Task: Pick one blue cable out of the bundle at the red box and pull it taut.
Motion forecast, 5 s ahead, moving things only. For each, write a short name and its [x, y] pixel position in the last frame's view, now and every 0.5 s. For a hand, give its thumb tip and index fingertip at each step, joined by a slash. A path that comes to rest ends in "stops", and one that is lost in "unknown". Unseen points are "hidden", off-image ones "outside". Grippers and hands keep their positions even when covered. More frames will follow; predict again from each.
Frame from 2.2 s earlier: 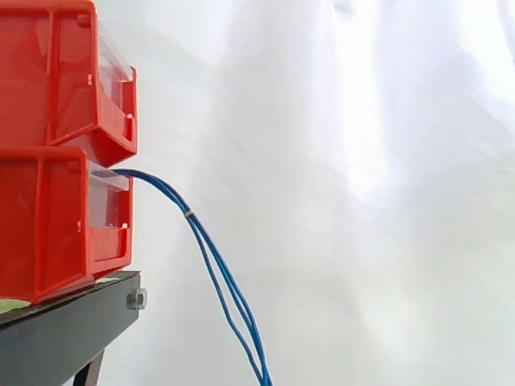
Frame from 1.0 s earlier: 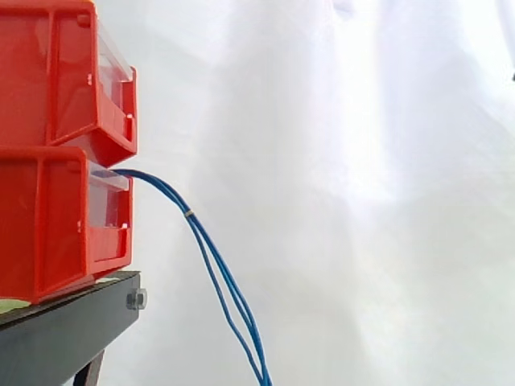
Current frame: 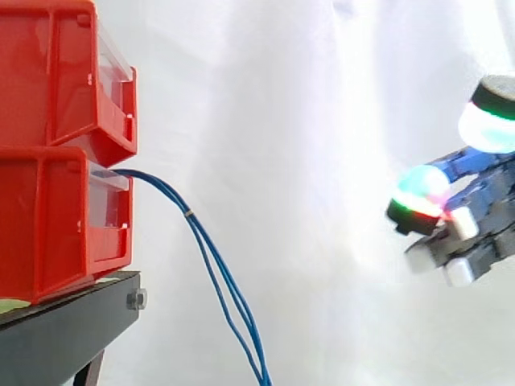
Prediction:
blue cable: [216, 251] [216, 251] [216, 251] [216, 251] [216, 251] [227, 252] [241, 253] [255, 254] [253, 253] [257, 251] [261, 252]
blue cable: [214, 253] [214, 253] [214, 253] [214, 253] [214, 253] [224, 252] [237, 251] [250, 249] [247, 247] [250, 244] [251, 244]
blue cable: [206, 257] [206, 257] [206, 257] [206, 257] [206, 257] [218, 255] [233, 252] [248, 249] [244, 245] [247, 243] [248, 242]
beige twist tie: [189, 213] [189, 213] [189, 213] [189, 213] [189, 213] [195, 210] [202, 205] [208, 201] [208, 202] hidden hidden
five-fingered robot hand: [484, 137]/[422, 188] [391, 168]/[325, 215] [312, 189]/[253, 243] [274, 197]/[201, 249] [256, 224]/[182, 271] [251, 228]/[183, 270] [250, 227]/[190, 264] [248, 225]/[196, 257] [249, 220]/[201, 265] [229, 194]/[188, 234] [223, 194]/[182, 228]

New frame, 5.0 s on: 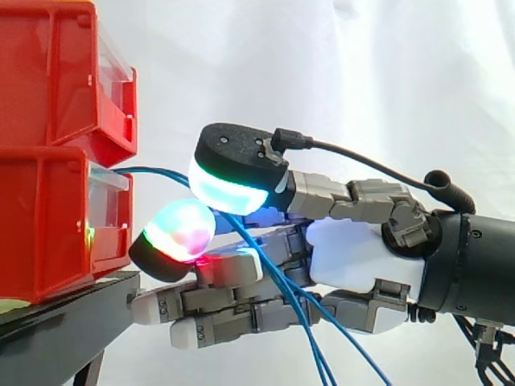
blue cable: [261, 252] [253, 249] [240, 247] [236, 246] [242, 245] [249, 243] [255, 241] [265, 238] [262, 239] [278, 240] [299, 230]
blue cable: [251, 244] [248, 244] [236, 246] [232, 246] [238, 244] [244, 242] [250, 240] [257, 235] [256, 238] [269, 235] [287, 220]
blue cable: [248, 242] [244, 243] [234, 245] [229, 247] [234, 245] [239, 243] [244, 240] [251, 235] [250, 237] [266, 234] [284, 220]
beige twist tie: hidden hidden [210, 209] [209, 209] [212, 207] [216, 203] [220, 200] [222, 192] [223, 200] hidden hidden
five-fingered robot hand: [223, 194]/[182, 228] [225, 185]/[182, 224] [227, 188]/[184, 229] [227, 197]/[186, 231] [229, 194]/[188, 227] [232, 190]/[190, 222] [235, 185]/[192, 217] [236, 176]/[194, 209] [237, 185]/[193, 213] [258, 195]/[215, 222] [272, 179]/[226, 205]

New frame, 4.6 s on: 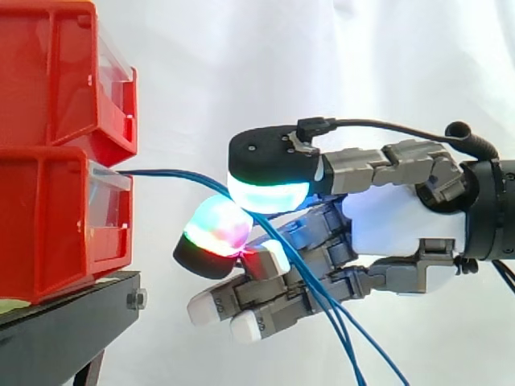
blue cable: [282, 240] [303, 227] [315, 219] stops
blue cable: [273, 234] [290, 217] [301, 207] stops
blue cable: [270, 233] [288, 216] [298, 206] stops
five-fingered robot hand: [264, 196]/[220, 224] [274, 174]/[228, 200] [280, 160]/[232, 186] [281, 157]/[232, 186] [282, 154]/[232, 186] [290, 152]/[232, 186] [286, 149]/[233, 188] [283, 156]/[234, 187] [285, 149]/[235, 185] [284, 145]/[235, 185] [282, 153]/[236, 185]

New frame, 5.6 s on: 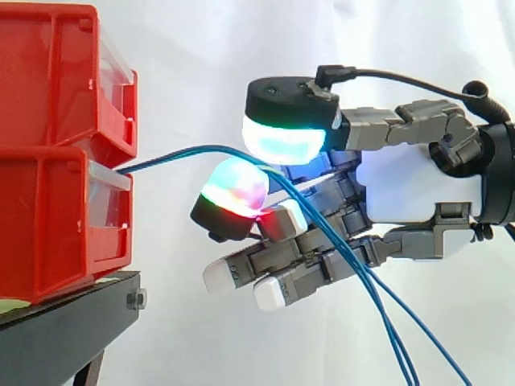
blue cable: [315, 216] [316, 215] [317, 215] [321, 211] [326, 207] [331, 204] [330, 203] [329, 200] [333, 199] stops
blue cable: [303, 204] [303, 204] [304, 204] [308, 201] [313, 196] [317, 193] [317, 191] [317, 188] [319, 187] stops
blue cable: [300, 204] [301, 204] [302, 204] [305, 201] [310, 196] [313, 192] [314, 190] [314, 187] [316, 186] stops
beige twist tie: [270, 170] [271, 170] [273, 170] [274, 166] [275, 160] [278, 155] [285, 155] [285, 152] [285, 148] [287, 151] [291, 160]
five-fingered robot hand: [279, 146]/[237, 186] [289, 144]/[237, 185] [300, 142]/[237, 184] [302, 142]/[239, 179] [302, 142]/[241, 173] [296, 136]/[244, 169] [279, 124]/[246, 169] [287, 128]/[245, 165] [289, 123]/[245, 162] [277, 126]/[245, 163] [283, 134]/[245, 165]

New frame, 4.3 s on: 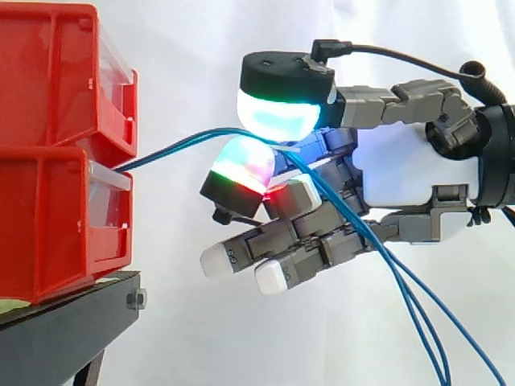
blue cable: [334, 199] [334, 199] [332, 199] [324, 199] [327, 200] [326, 199] [324, 199] [322, 198] [321, 198] [314, 194] [303, 188]
blue cable: [319, 187] [321, 188] [320, 189] [311, 189] [314, 192] [315, 192] [315, 192] [313, 193] [311, 193] [302, 192] [288, 188]
blue cable: [316, 186] [318, 188] [317, 190] [310, 193] [312, 195] [312, 195] [312, 195] [311, 196] [307, 197] [288, 214] [260, 240]
beige twist tie: [286, 148] [289, 156] [292, 164] [292, 169] [290, 169] [290, 169] [291, 170] [291, 170] [291, 175] [283, 205] [270, 250]
five-fingered robot hand: [274, 122]/[245, 162] [281, 131]/[245, 164] [288, 133]/[243, 165] [294, 115]/[237, 164] [276, 115]/[237, 163] [274, 124]/[237, 162] [274, 125]/[237, 163] [276, 129]/[238, 165] [290, 145]/[238, 166] [291, 147]/[238, 168] [277, 136]/[238, 170]

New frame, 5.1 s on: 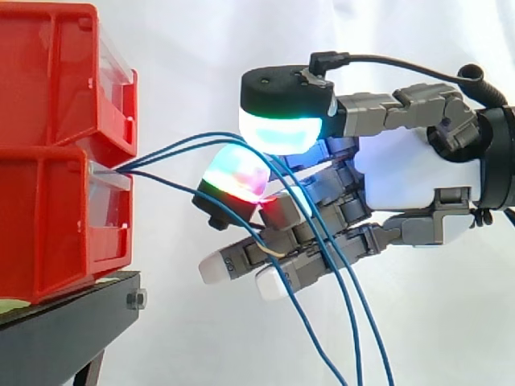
blue cable: [303, 188] [303, 191] [312, 185] [315, 183] [314, 184] [312, 185] [310, 185] [315, 183] [323, 179] [317, 181] [311, 183]
blue cable: [288, 188] [281, 192] [251, 208] [214, 235] [206, 242] [206, 245] [204, 247] [202, 247] stops
blue cable: [260, 240] [247, 244] [243, 244] [224, 245] [216, 247] stops
beige twist tie: [270, 251] [262, 265] [259, 269] [248, 289] [241, 298] [242, 298] [243, 297] [243, 299] [244, 301] stops
five-fingered robot hand: [277, 137]/[238, 170] [301, 143]/[239, 173] [284, 120]/[245, 166] [287, 113]/[247, 164] [275, 116]/[245, 166] [275, 113]/[242, 165] [279, 111]/[239, 164] [281, 120]/[244, 162] [282, 119]/[249, 157] [281, 118]/[244, 160] [279, 123]/[242, 163]

